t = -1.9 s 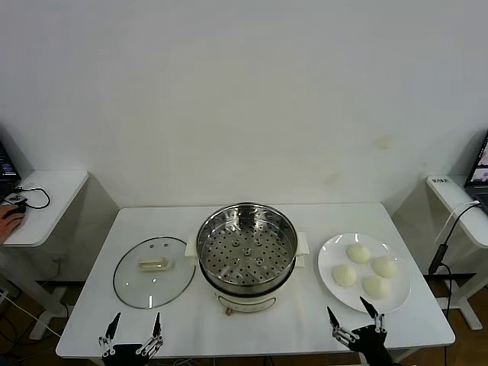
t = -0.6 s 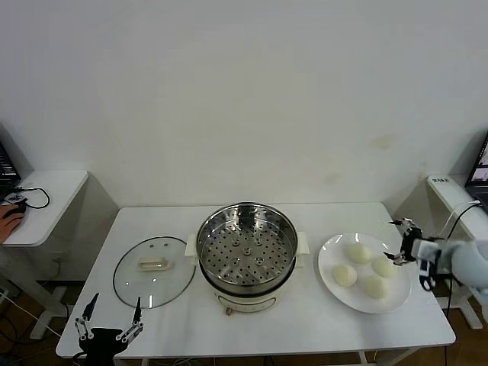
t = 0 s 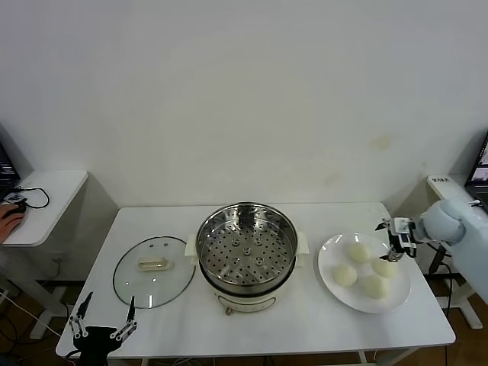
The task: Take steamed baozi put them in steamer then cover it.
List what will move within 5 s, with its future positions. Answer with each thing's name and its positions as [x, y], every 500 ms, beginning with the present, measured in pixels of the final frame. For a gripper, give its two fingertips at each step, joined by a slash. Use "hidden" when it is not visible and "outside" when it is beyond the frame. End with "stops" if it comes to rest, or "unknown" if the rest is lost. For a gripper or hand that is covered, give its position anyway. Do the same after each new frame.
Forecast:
white baozi: [358, 253] [358, 253] [358, 253] [355, 241] [349, 221] [344, 201] [304, 208] [263, 215] [244, 225] stops
robot's right gripper: [375, 232]/[378, 258] [363, 240]/[367, 264] [361, 243]/[364, 266] [361, 244]/[363, 262] [364, 228]/[367, 246] [342, 191]/[345, 211] [278, 184]/[287, 205] [244, 205]/[259, 220] [238, 218]/[255, 229] [235, 215]/[259, 229] [277, 190]/[295, 214]

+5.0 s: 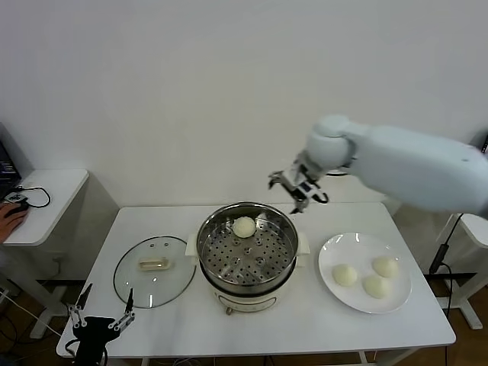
white baozi: [345, 275] [345, 275] [345, 275] [345, 275] [345, 275] [346, 272] [346, 241] [301, 230] [245, 226] [223, 244] [220, 247]
robot's left gripper: [94, 285]/[133, 289] [101, 284]/[139, 289] [97, 286]/[136, 291] [93, 288]/[132, 293] [92, 289]/[131, 293] [91, 289]/[130, 293] [93, 285]/[132, 289] [91, 282]/[130, 286] [85, 280]/[125, 284] stops
robot's right gripper: [277, 190]/[295, 214] [342, 218]/[353, 247] [358, 249]/[366, 277] [350, 262]/[357, 288] [341, 263]/[347, 288] [345, 265]/[349, 284] [346, 234]/[351, 255] [297, 197]/[301, 220] [244, 217]/[246, 240] [223, 233]/[224, 255] [221, 229]/[222, 257]

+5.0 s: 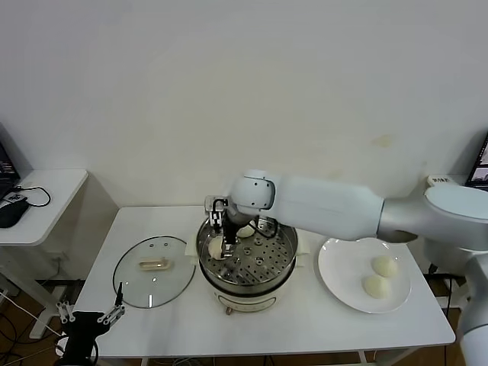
white baozi: [376, 287] [376, 287] [376, 287] [376, 287] [376, 287] [375, 286] [375, 278] [362, 246] [316, 211] [272, 218] [257, 243]
robot's left gripper: [83, 280]/[123, 283] [88, 278]/[128, 282] [93, 282]/[132, 286] [94, 286]/[132, 290] [91, 289]/[129, 292] [89, 290]/[127, 294] [89, 289]/[127, 293] [92, 287]/[130, 291] [89, 286]/[128, 290] [82, 284]/[122, 287] [78, 285]/[118, 287]
robot's right gripper: [221, 229]/[222, 257] [258, 208]/[266, 237] [330, 224]/[341, 253] [373, 256]/[384, 285] [382, 273]/[392, 301] [374, 273]/[382, 300] [373, 273]/[379, 294] [364, 240]/[369, 261] [312, 189]/[320, 212] [257, 212]/[271, 233] [236, 248]/[256, 263]

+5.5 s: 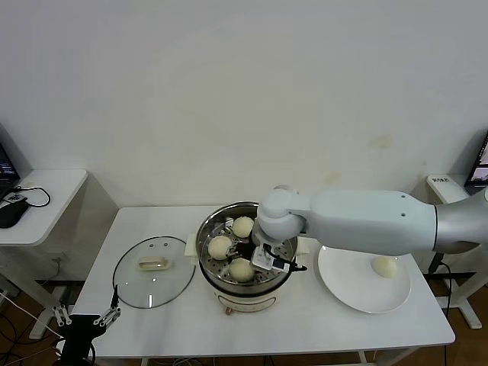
white baozi: [385, 266] [385, 266] [385, 266] [385, 266] [385, 266] [385, 266] [385, 265] [376, 254] [345, 218] [300, 212] [271, 229]
robot's left gripper: [78, 284]/[118, 286] [77, 282]/[117, 285] [85, 278]/[124, 282] [92, 277]/[130, 282] [91, 281]/[130, 286] [89, 281]/[127, 287] [88, 283]/[127, 288] [87, 282]/[126, 288] [91, 279]/[130, 284] stops
robot's right gripper: [231, 263]/[255, 274] [233, 236]/[261, 250] [287, 201]/[306, 227] [355, 224]/[366, 253] [388, 249]/[396, 276] [390, 252]/[395, 278] [383, 255]/[386, 277] [383, 250]/[385, 268] [360, 204]/[362, 224] [294, 200]/[297, 223] [269, 222]/[270, 244]

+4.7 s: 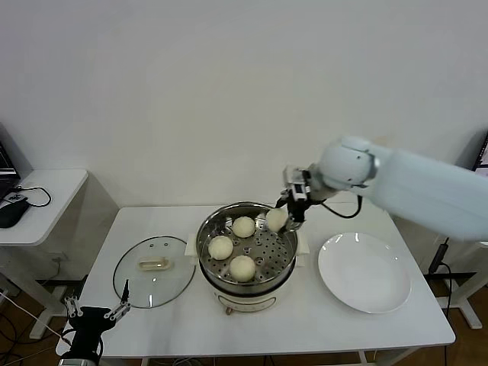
white baozi: [278, 219] [266, 236] [267, 242] stops
robot's left gripper: [90, 276]/[129, 281] [88, 276]/[127, 281] [89, 276]/[127, 280] [88, 275]/[127, 280] [91, 274]/[130, 278] [88, 275]/[126, 278] [90, 259]/[122, 272] [130, 263]/[140, 281] [147, 255]/[151, 273] [148, 246]/[152, 264] [148, 241]/[151, 259]
robot's right gripper: [279, 209]/[281, 232] [267, 226]/[268, 248] [268, 233]/[268, 254] [267, 222]/[266, 249] [272, 200]/[267, 229] [293, 162]/[271, 190] [400, 211]/[366, 217] [436, 252]/[399, 251] [433, 266]/[396, 265] [430, 275]/[393, 273] [424, 279]/[387, 277]

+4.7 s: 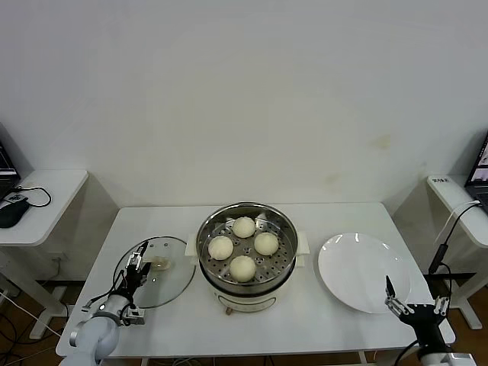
glass lid with cream handle: [155, 272] [155, 271] [156, 270] [156, 269] [152, 269] [138, 267] [114, 260] [145, 240] [188, 236] [209, 238] [230, 239]
robot's left gripper: [147, 244]/[151, 262] [148, 240]/[152, 258] [148, 238]/[153, 257] [150, 242]/[154, 254] [151, 250]/[151, 251] [138, 245]/[139, 246] [112, 235]/[113, 237] [134, 211]/[135, 213] [181, 208]/[182, 210] [214, 208]/[215, 210] [241, 209]/[241, 211]
robot's right gripper: [427, 276]/[390, 275] [420, 280]/[384, 279] [413, 284]/[378, 284] [406, 287]/[371, 287] [403, 288]/[369, 288] [400, 287]/[365, 288] [394, 284]/[360, 286] [384, 282]/[351, 285] [370, 281]/[337, 286] [357, 281]/[326, 287] [353, 284]/[323, 290]

